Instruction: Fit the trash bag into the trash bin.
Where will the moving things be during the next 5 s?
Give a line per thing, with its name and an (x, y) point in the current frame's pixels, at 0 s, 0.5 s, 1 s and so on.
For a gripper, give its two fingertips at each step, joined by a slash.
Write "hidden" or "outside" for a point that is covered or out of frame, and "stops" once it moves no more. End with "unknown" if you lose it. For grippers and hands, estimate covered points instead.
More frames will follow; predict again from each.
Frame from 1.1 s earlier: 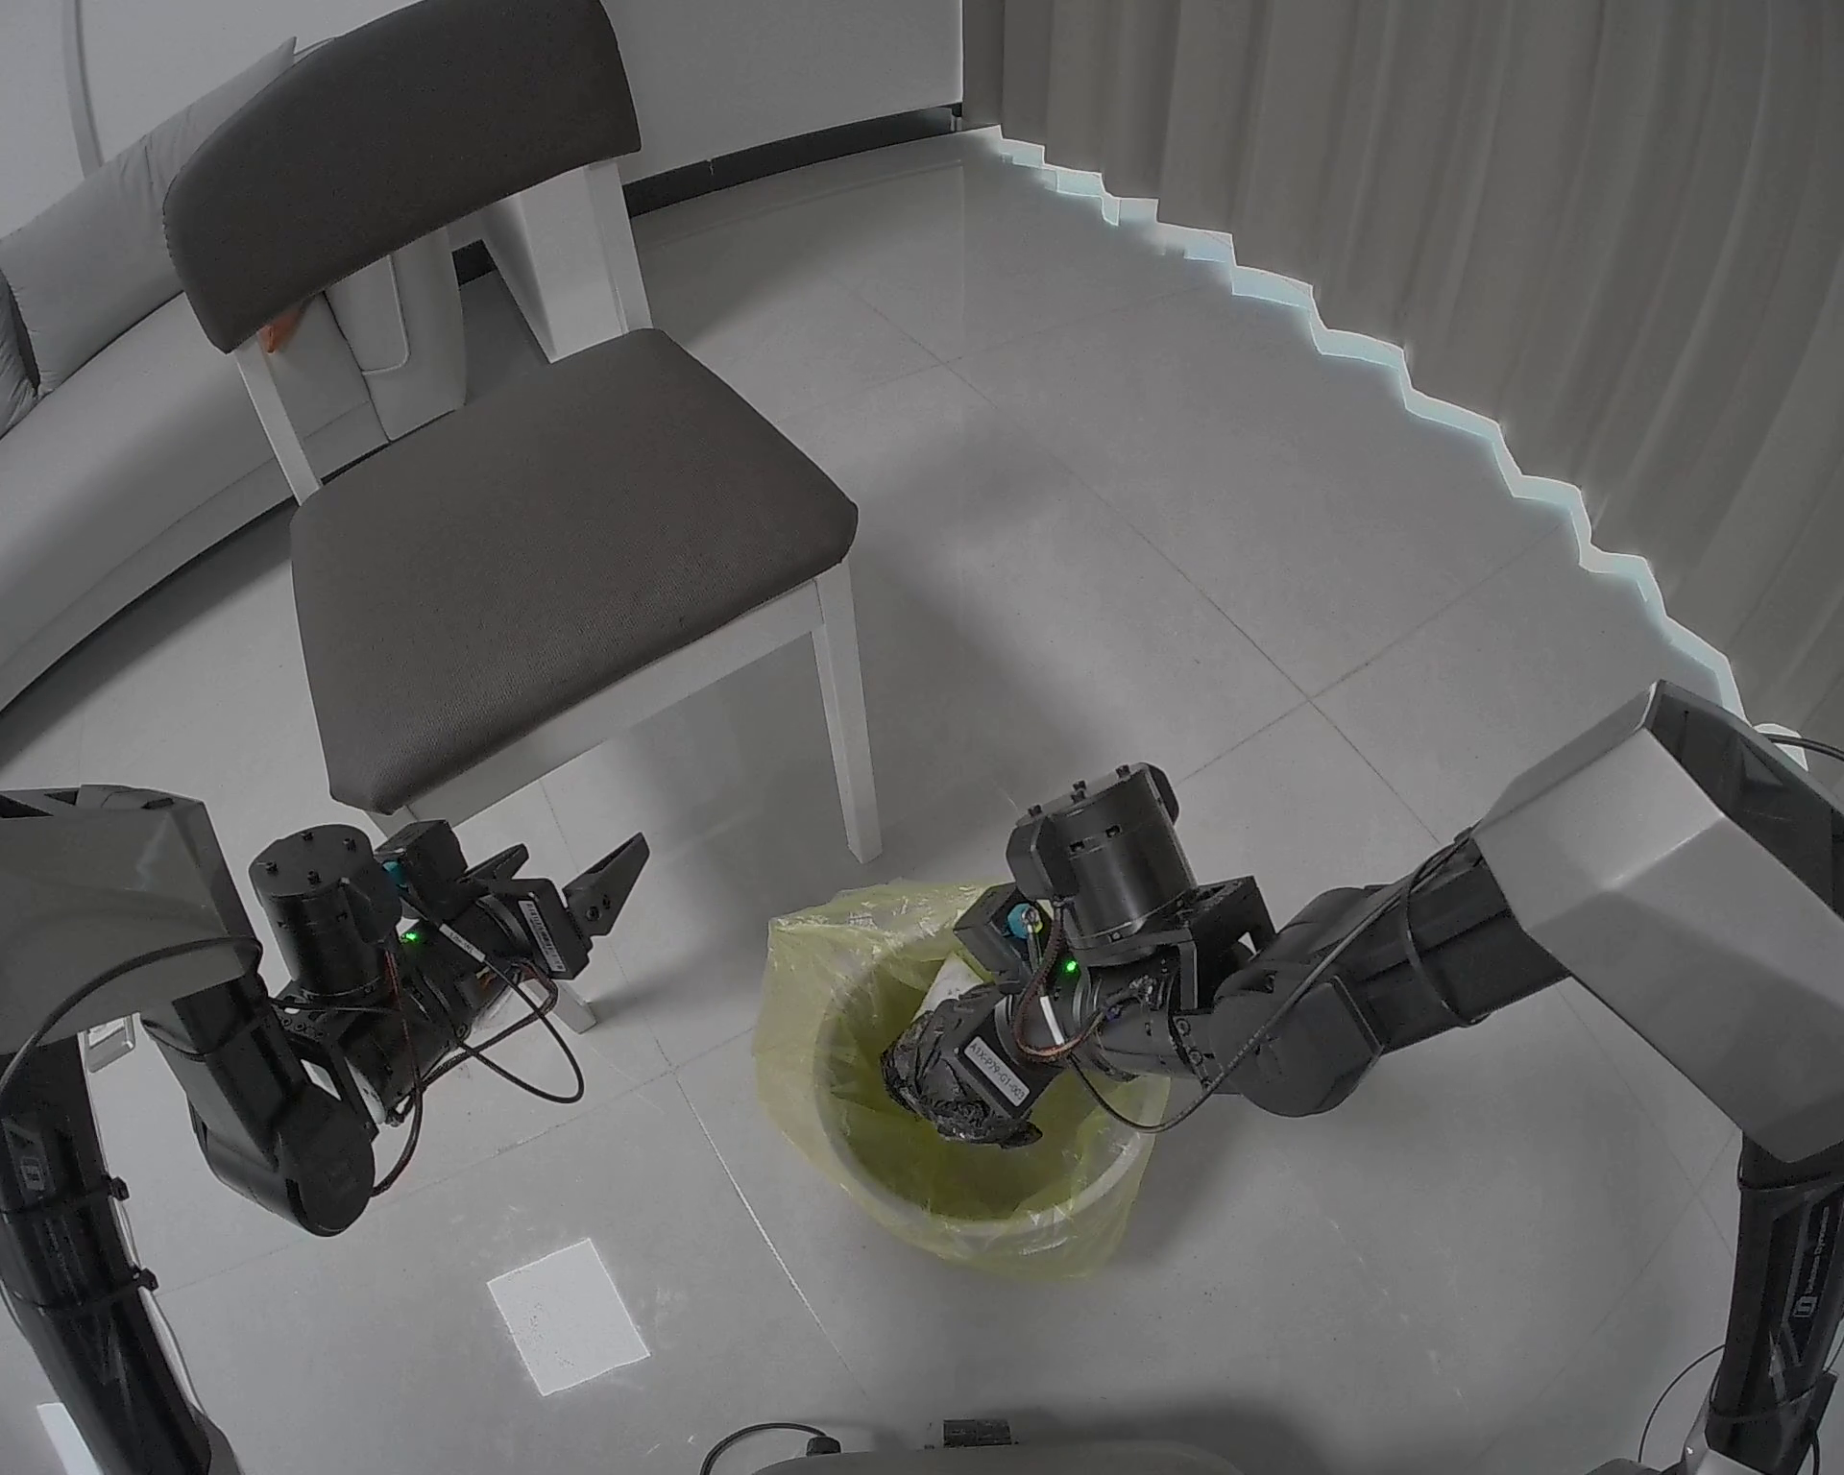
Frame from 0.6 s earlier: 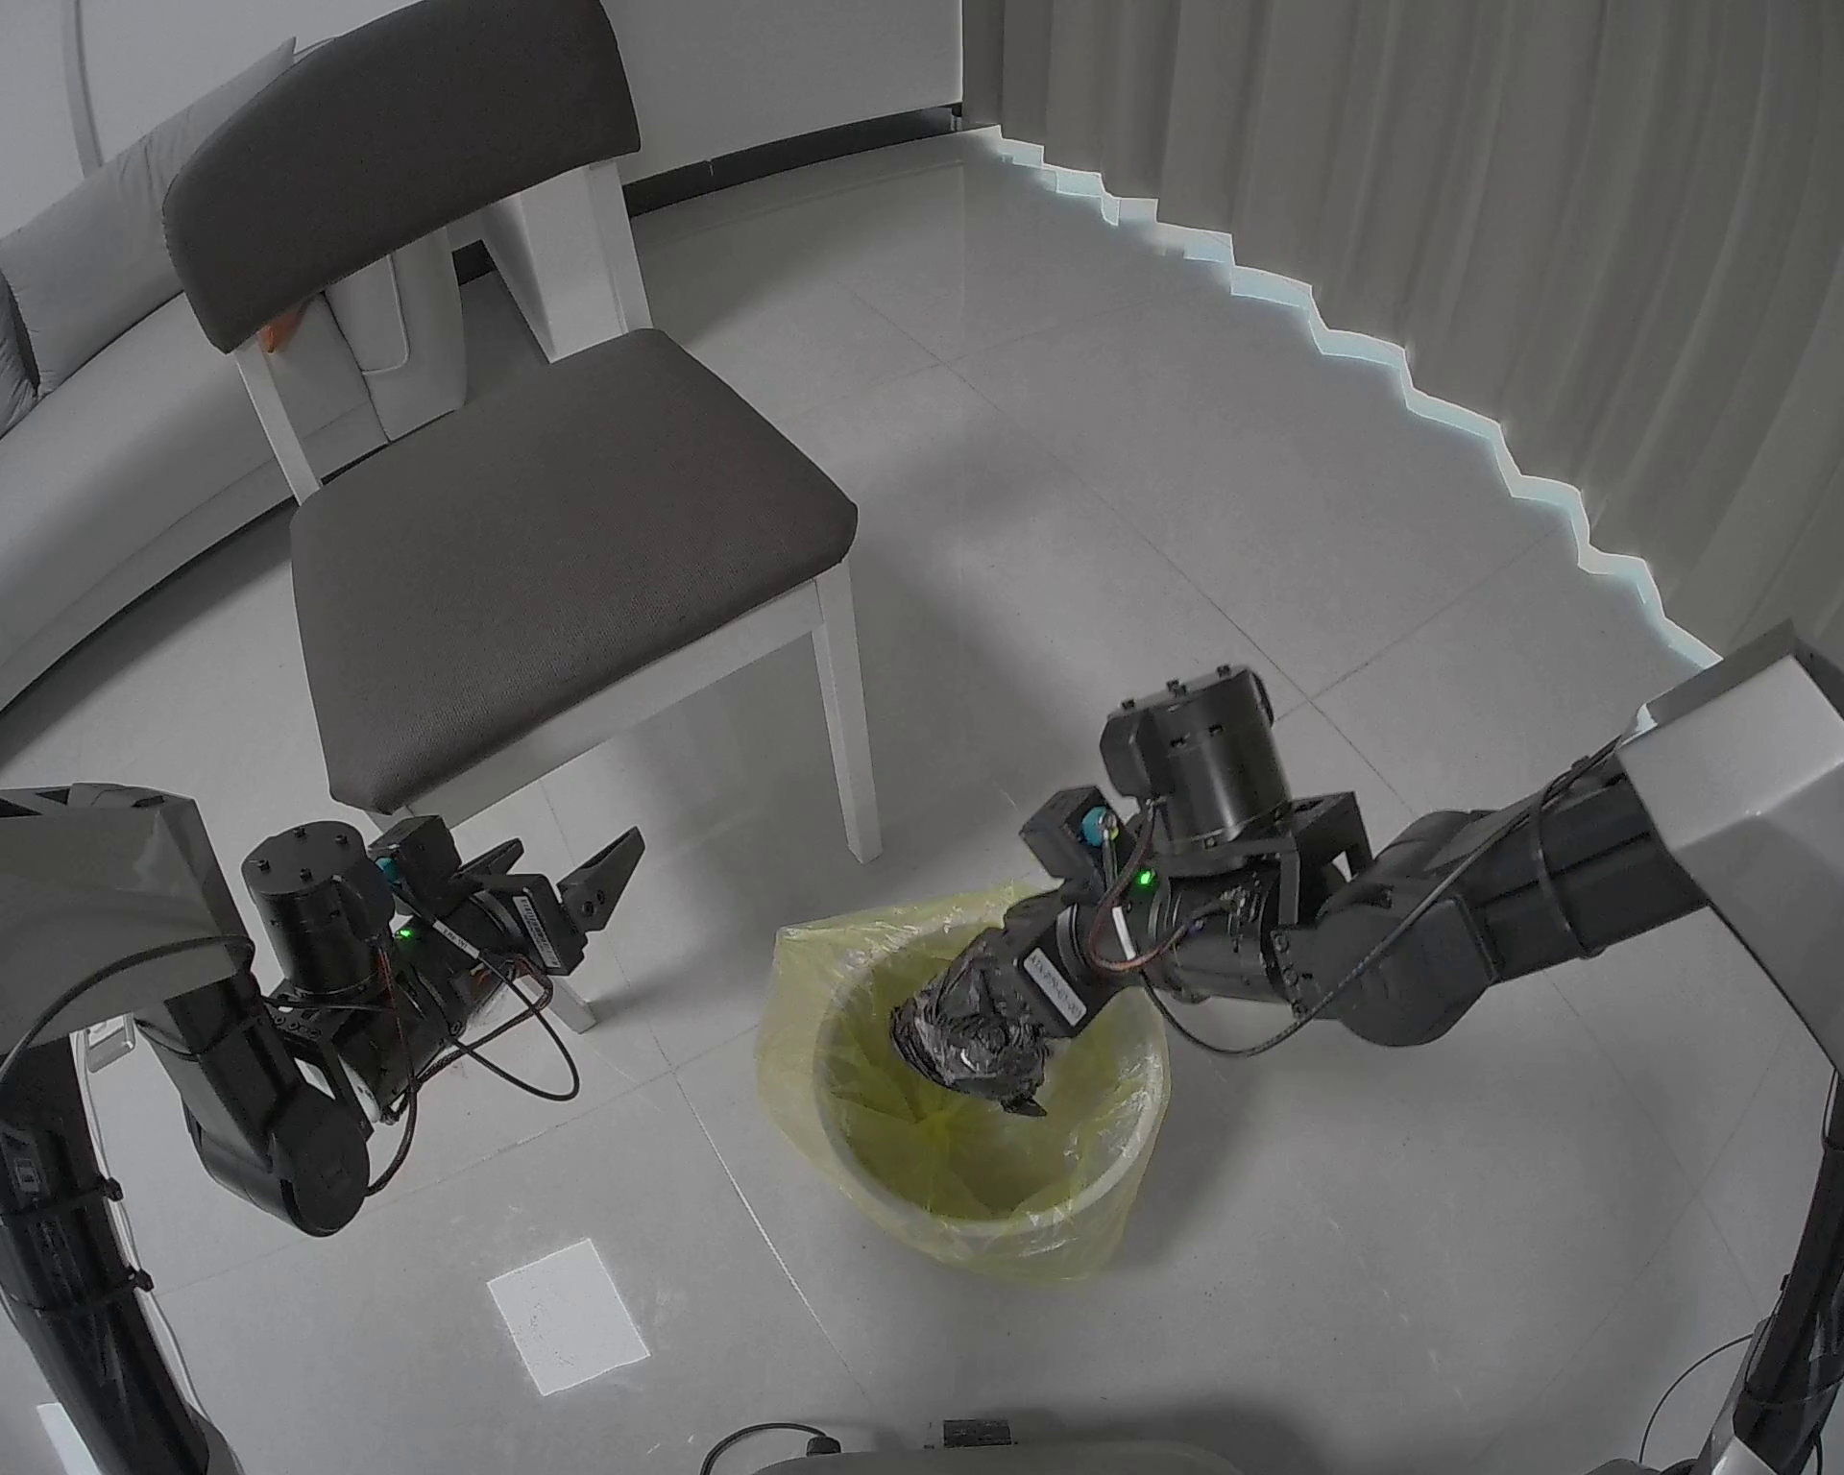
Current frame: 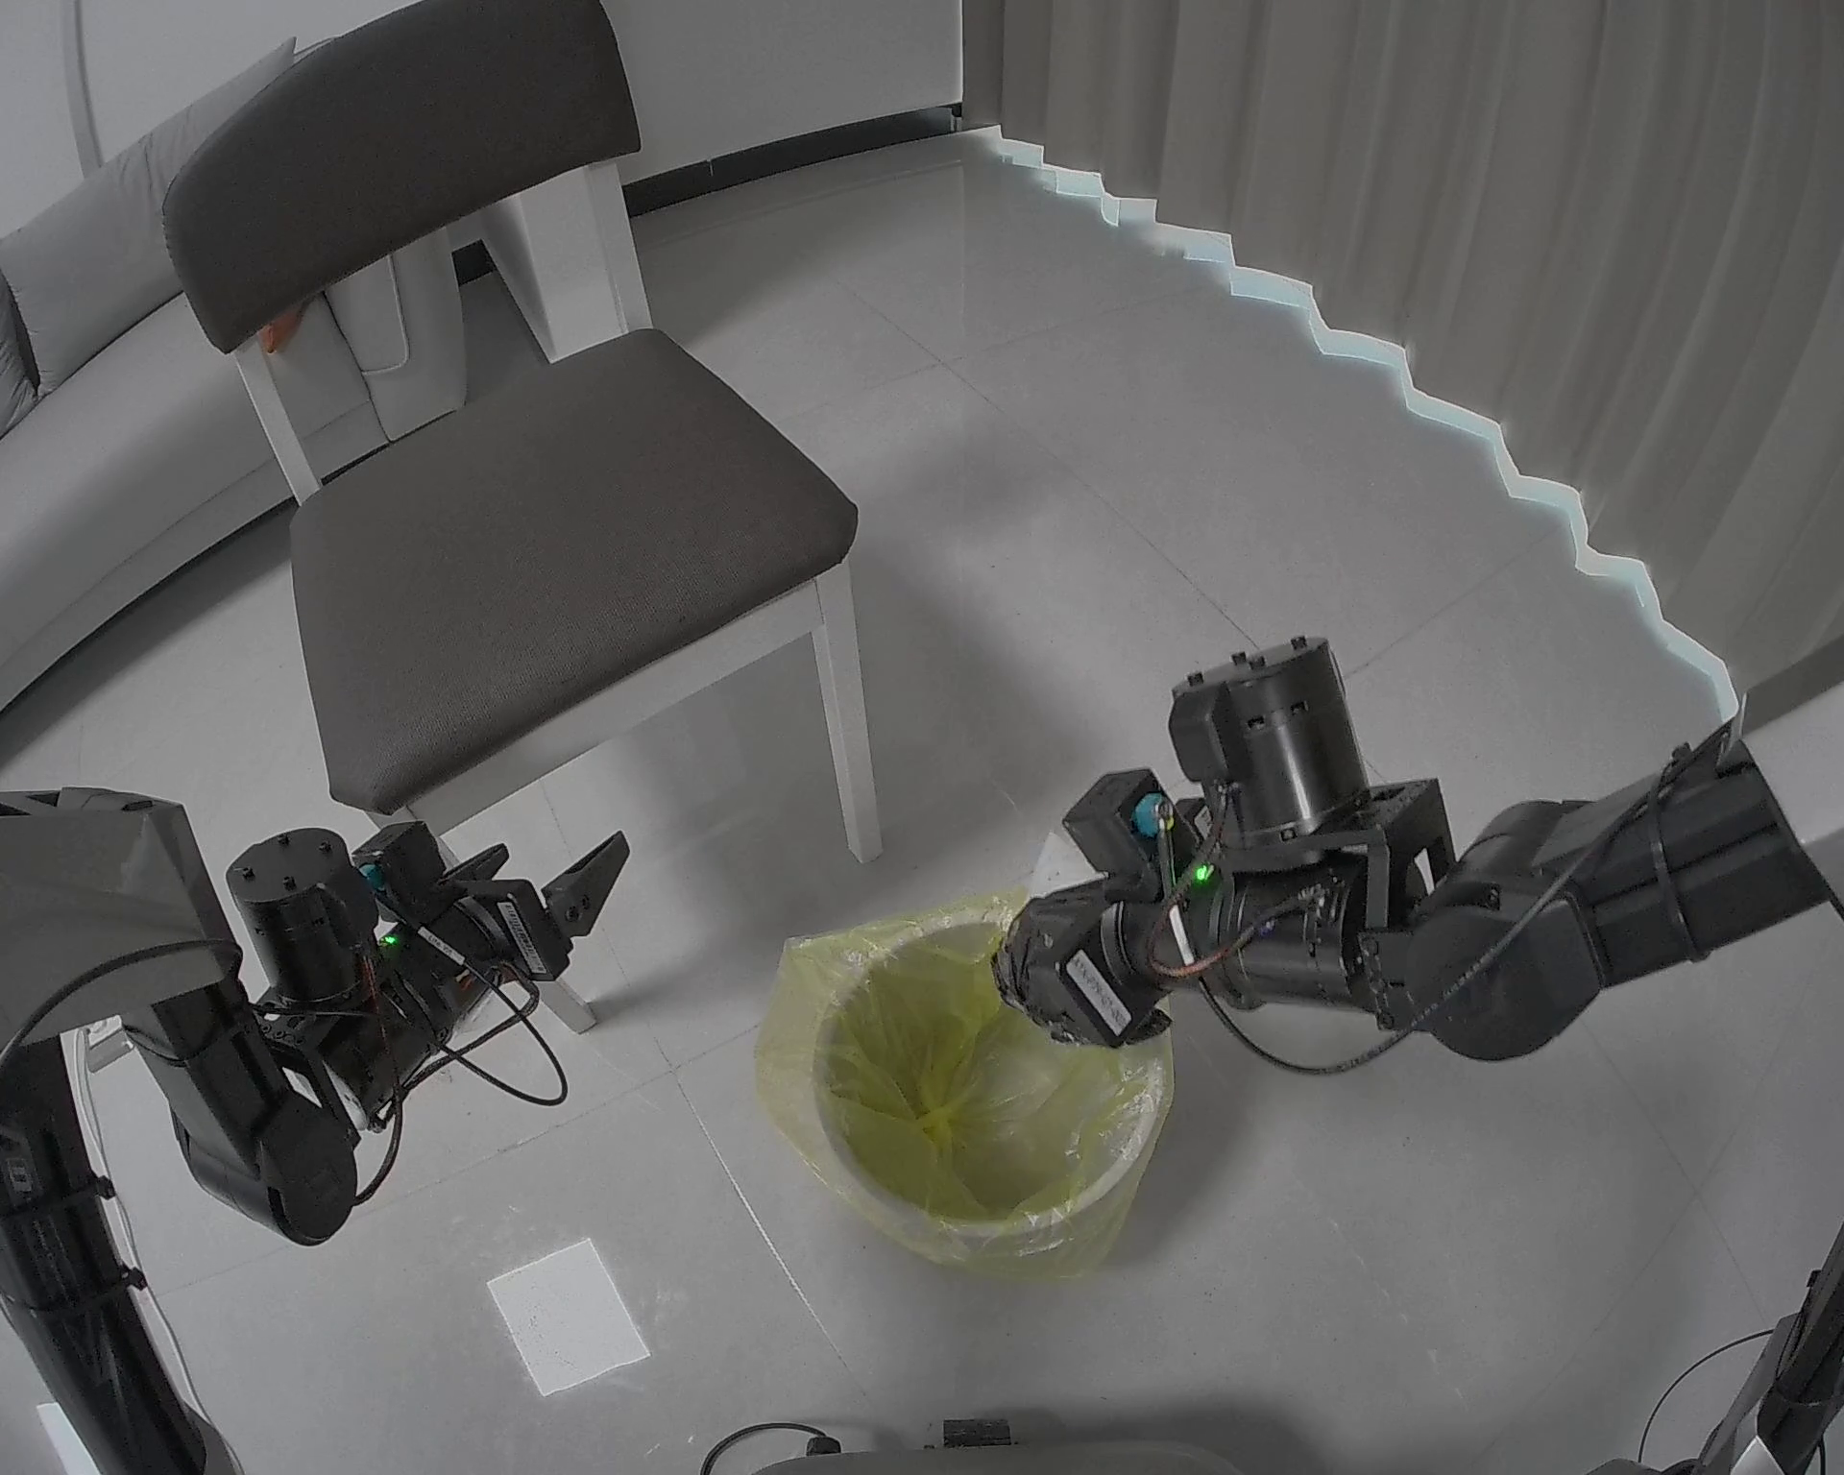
crumpled black plastic bag: (1069, 974) (1040, 1017) (1011, 1060) (988, 1099) (974, 1132) (971, 1155) stops
crumpled white plastic bag: (1075, 882) (1045, 937) (1015, 992) (993, 1039) (982, 1072) (980, 1095) stops
robot's left gripper: (510, 857)/(624, 852) (514, 883)/(629, 880) (507, 890)/(620, 885) (512, 897)/(624, 893) (531, 911)/(645, 908) (614, 927)/(730, 931) (692, 966)/(802, 972) (730, 944)/(835, 958) (744, 940)/(847, 956) (683, 840)/(801, 853) (553, 743)/(689, 756)
robot's right gripper: (1042, 921)/(1048, 915) (1029, 1020)/(1034, 1013) (1001, 1018)/(1005, 1013) (989, 1013)/(994, 1008) (958, 1057)/(1006, 1005) (971, 1031)/(1076, 929) (1121, 911)/(1239, 817) (1230, 854)/(1352, 770) (1261, 846)/(1383, 765) (1296, 827)/(1419, 757) (1448, 809)/(1572, 745)

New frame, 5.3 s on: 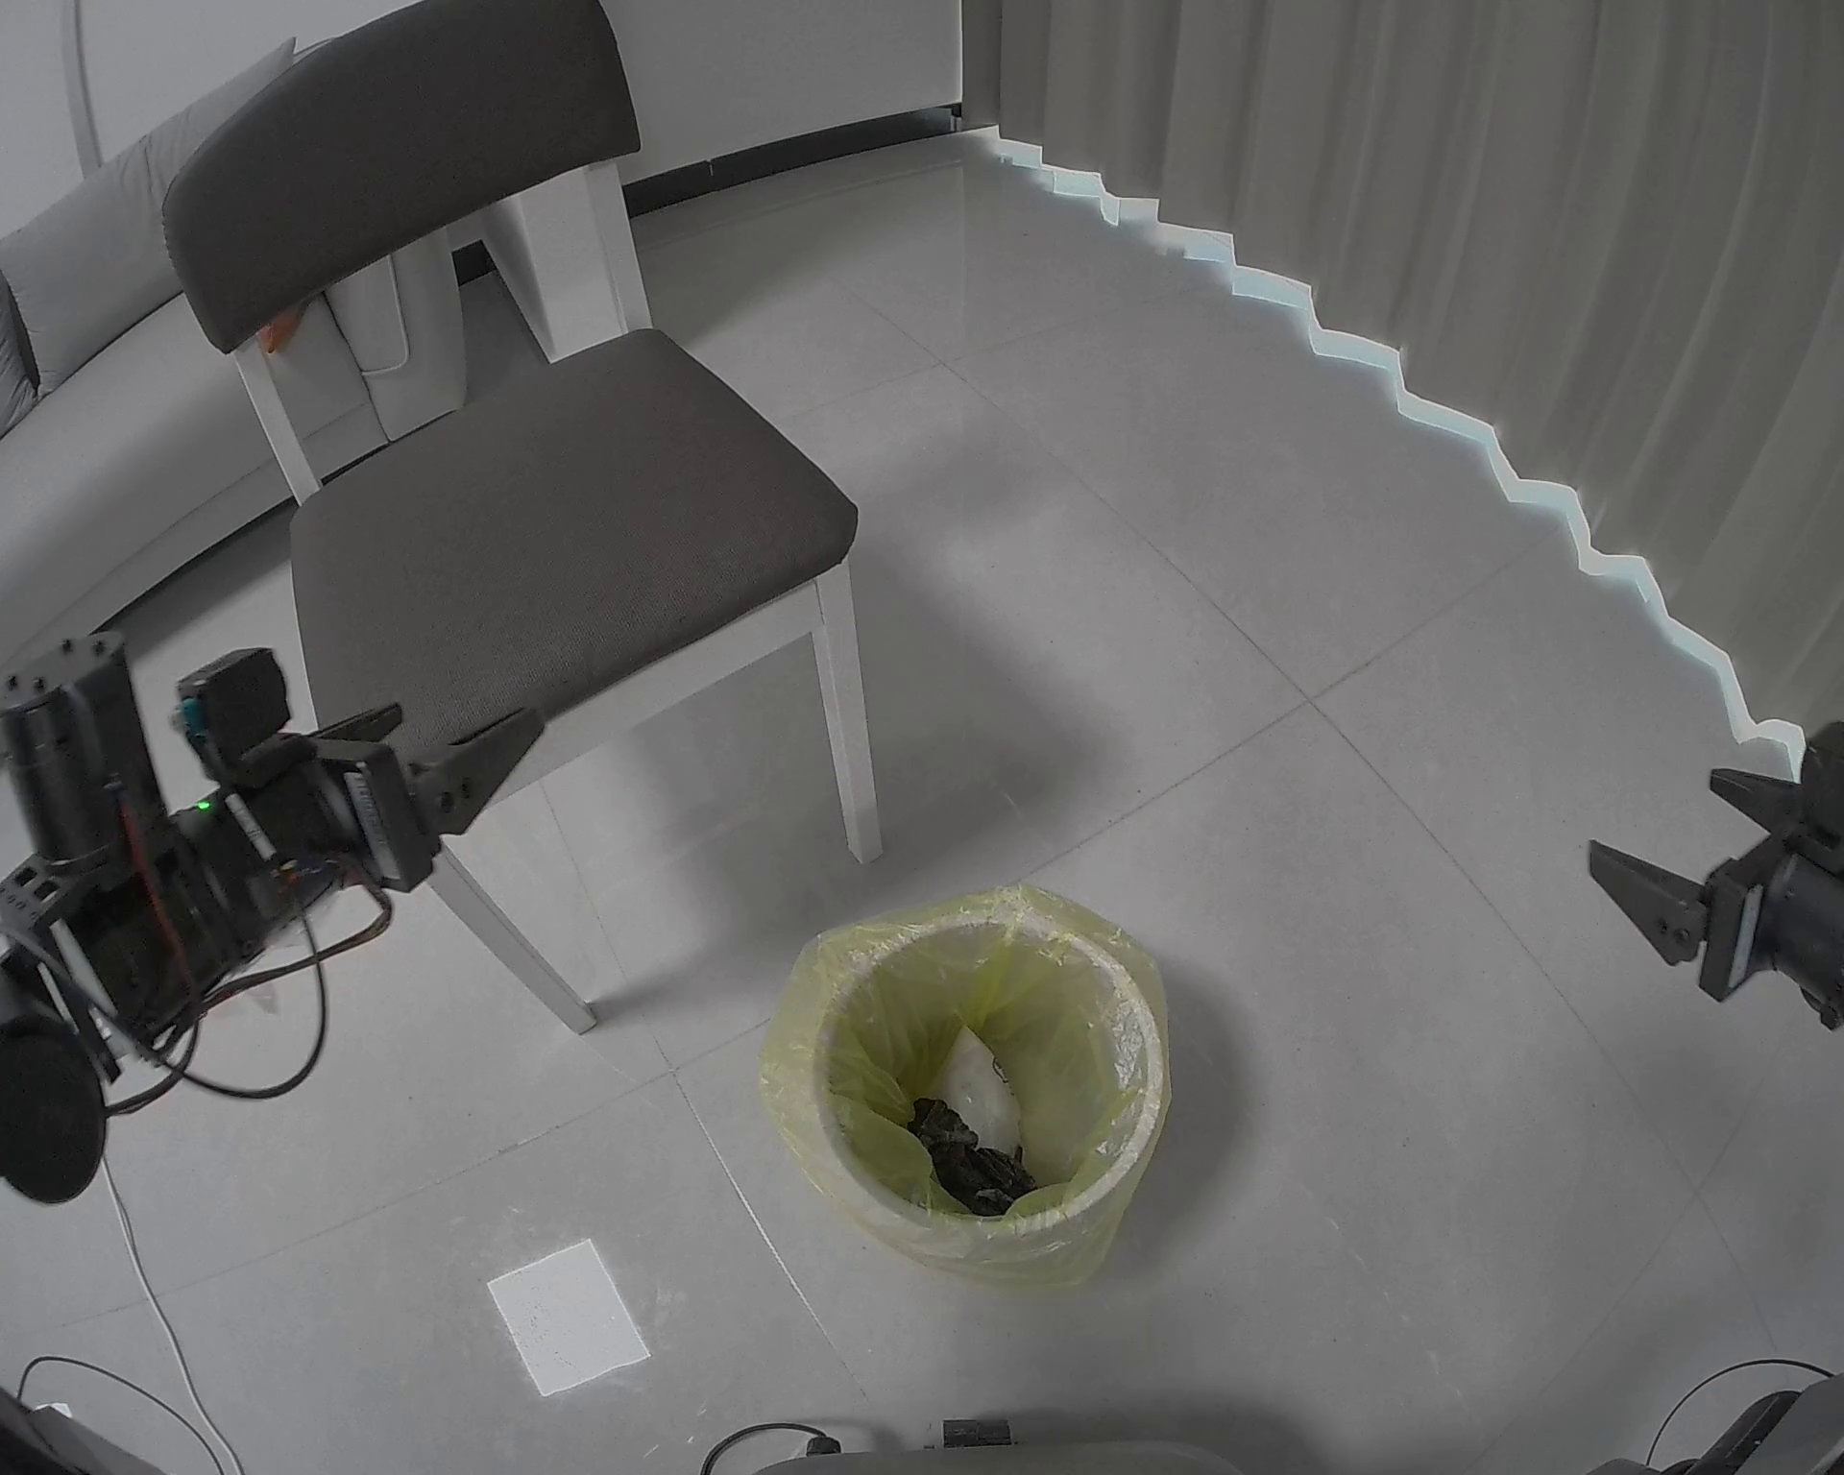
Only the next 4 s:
robot's left gripper: (389, 718)/(524, 725) (123, 784)/(222, 790) (1, 1066)/(68, 1175) (65, 1177)/(173, 1250) (28, 1162)/(128, 1210) (58, 1220)/(168, 1257) (93, 1235)/(224, 1304) stops
robot's right gripper: (1608, 845)/(1724, 782) (1819, 977)/outside outside (1800, 1174)/outside (1783, 1191)/outside (1754, 1220)/outside (1753, 1221)/outside stops

